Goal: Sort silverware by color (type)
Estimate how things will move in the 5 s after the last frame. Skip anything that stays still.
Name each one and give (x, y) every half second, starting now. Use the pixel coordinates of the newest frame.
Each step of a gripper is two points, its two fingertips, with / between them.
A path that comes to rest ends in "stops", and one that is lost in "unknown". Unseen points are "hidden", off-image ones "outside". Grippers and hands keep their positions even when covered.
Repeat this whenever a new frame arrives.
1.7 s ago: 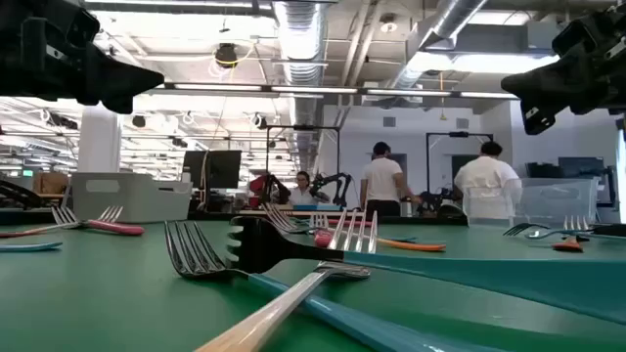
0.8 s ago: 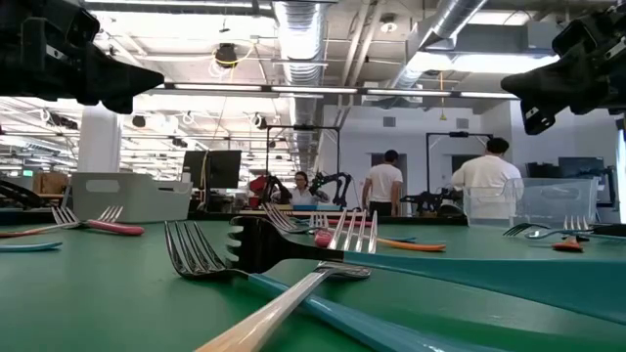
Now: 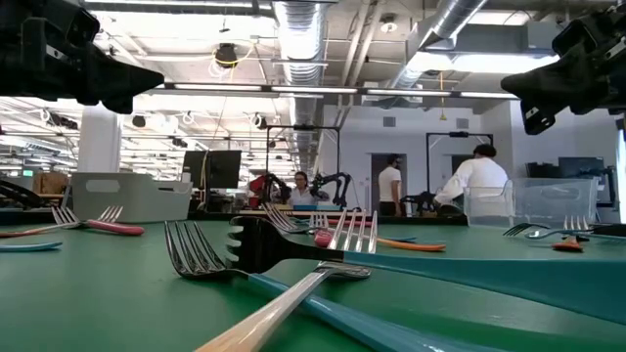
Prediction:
teal-handled fork: (563, 232) (563, 232) (563, 232) (563, 232) (563, 232) (563, 232) (510, 201) (474, 144) (479, 154) (492, 184) (502, 207)
teal-handled fork: (582, 235) (582, 235) (582, 235) (582, 235) (582, 235) (582, 235) (579, 216) (599, 232) (604, 238) stops
robot's left gripper: (162, 82)/(161, 82) (166, 85)/(166, 85) (166, 85)/(166, 85) (162, 82)/(162, 82) (164, 83)/(164, 83) (170, 111)/(170, 111) (169, 125)/(169, 125) (169, 130)/(169, 130) stops
robot's right gripper: (505, 84)/(503, 87) (494, 66)/(492, 69) (477, 121)/(478, 124) (480, 149)/(483, 152) (524, 204)/(538, 206) (543, 242)/(557, 239) (495, 212)/(497, 212) (444, 131)/(445, 132) (477, 125)/(478, 125) (499, 175)/(504, 173) (445, 165)/(454, 166)

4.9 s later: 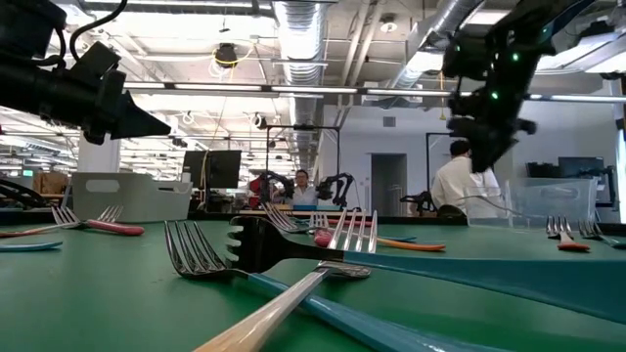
orange-handled fork: (566, 237) (566, 237) (566, 237) (566, 237) (566, 237) (566, 237) (566, 237) (570, 237) (556, 236) (445, 197) (285, 128)
teal-handled fork: (604, 238) (604, 238) (604, 238) (604, 238) (604, 238) (604, 238) (604, 238) (606, 238) (611, 241) (616, 244) (616, 244)
robot's left gripper: (169, 132)/(169, 132) (169, 132)/(169, 132) (163, 118)/(163, 118) (166, 134)/(166, 134) (166, 136)/(166, 136) (166, 134)/(166, 134) (165, 135)/(166, 135) (166, 135)/(166, 135) (166, 135)/(166, 134) (168, 131)/(168, 131) (182, 91)/(179, 77)
robot's right gripper: (467, 172)/(476, 171) (414, 171)/(422, 175) (418, 137)/(430, 142) (473, 161)/(481, 161) (396, 163)/(402, 168) (527, 211)/(536, 208) (558, 211)/(546, 206) (584, 235)/(563, 230) (576, 247)/(561, 243) (425, 202)/(425, 202) (275, 87)/(275, 89)

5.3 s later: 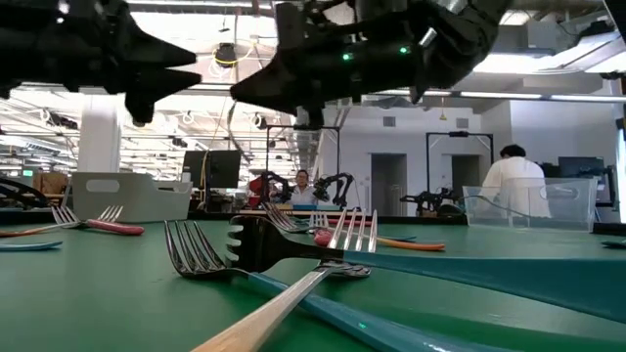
orange-handled fork: (233, 106) (219, 84) (209, 85) (156, 108) (141, 151) hidden hidden hidden hidden hidden hidden
robot's left gripper: (201, 76)/(197, 59) (234, 62)/(233, 50) (233, 66)/(233, 65) (174, 99)/(175, 99) (153, 148)/(155, 148) (150, 168)/(153, 169) (156, 158)/(162, 159) (213, 112)/(216, 108) (213, 125)/(214, 119) (241, 115)/(243, 110) (226, 134)/(227, 129)
robot's right gripper: (233, 87)/(234, 88) (218, 85)/(219, 87) (226, 87)/(231, 94) (259, 55)/(266, 67) (256, 82)/(263, 93) (276, 105)/(284, 112) (344, 122)/(352, 123) (415, 175)/(422, 173) (385, 166)/(393, 174) (346, 156)/(355, 165) (339, 136)/(349, 147)

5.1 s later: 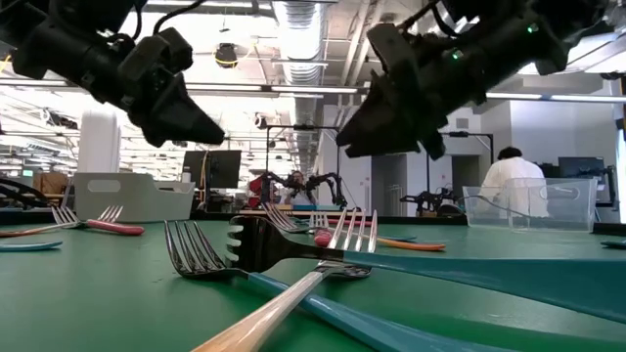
orange-handled fork: (360, 236) (360, 236) (360, 236) (360, 236) (360, 236) (361, 232) (353, 211) (323, 161) (320, 152) (287, 149) (203, 153)
robot's left gripper: (221, 141)/(222, 136) (206, 151)/(210, 145) (218, 91)/(221, 86) (216, 147)/(220, 144) (224, 155)/(227, 152) (231, 145)/(234, 143) (249, 124)/(251, 120) (281, 123)/(276, 128) (292, 163)/(286, 172) (281, 163)/(281, 163) (206, 149)/(206, 149)
robot's right gripper: (337, 143)/(348, 156) (336, 149)/(350, 163) (334, 147)/(347, 160) (347, 177)/(359, 187) (334, 208)/(345, 216) (347, 245)/(355, 245) (343, 206)/(344, 207) (305, 156)/(306, 158) (300, 149)/(301, 151) (302, 135)/(311, 146) (364, 77)/(380, 91)

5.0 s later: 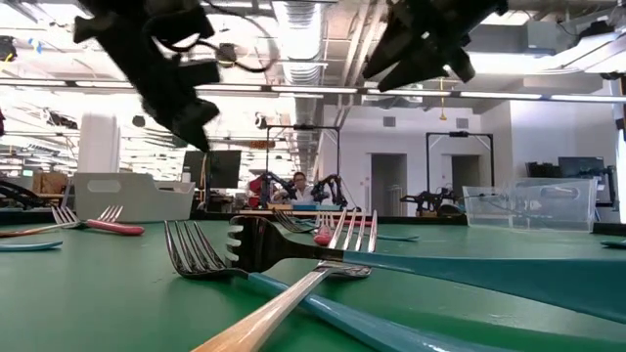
orange-handled fork: (203, 153) (144, 150) (153, 199) stops
teal-handled fork: (343, 232) (343, 232) (343, 232) (343, 232) (343, 232) (343, 232) (343, 232) (343, 232) (380, 230) (481, 197) (582, 164)
pink-handled fork: (323, 233) (323, 233) (323, 233) (323, 233) (323, 233) (323, 233) (323, 233) (323, 233) (342, 234) (354, 233) (365, 232)
robot's left gripper: (206, 149)/(206, 149) (151, 150)/(151, 150) (159, 162)/(170, 162) (203, 119)/(208, 112) (203, 103)/(205, 93) (198, 104)/(197, 93) (201, 122)/(203, 114) (200, 125)/(202, 117) (202, 122)/(205, 117) (209, 121)/(214, 119) (215, 122)/(221, 120)
robot's right gripper: (364, 77)/(380, 91) (369, 88)/(385, 101) (371, 89)/(388, 102) (360, 160)/(377, 169) (348, 178)/(365, 187) (371, 167)/(377, 187) (344, 193)/(358, 199) (341, 246)/(353, 246) (372, 228)/(373, 228) (517, 135)/(518, 136) outside

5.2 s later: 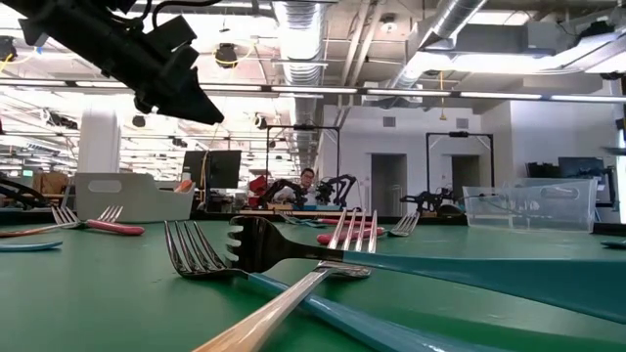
teal-handled fork: (622, 151) (579, 135) (536, 119) (514, 117) (522, 136) (529, 166) (534, 214) stops
robot's left gripper: (214, 121)/(221, 120) (218, 116)/(225, 113) (217, 119)/(224, 117) (212, 126)/(218, 125) (209, 129)/(216, 128) (208, 130)/(214, 129) (208, 130)/(215, 129) (211, 130)/(217, 125) (203, 120)/(204, 113) (188, 124)/(182, 116) (175, 146)/(177, 143)
robot's right gripper: outside (598, 86)/(599, 87) (511, 102)/(512, 102) (514, 131)/(514, 130) (514, 147)/(515, 147) (519, 157)/(520, 156) (512, 160)/(520, 154) (453, 133)/(465, 139) (412, 93)/(420, 113) (366, 119)/(374, 140) (329, 117)/(343, 134)

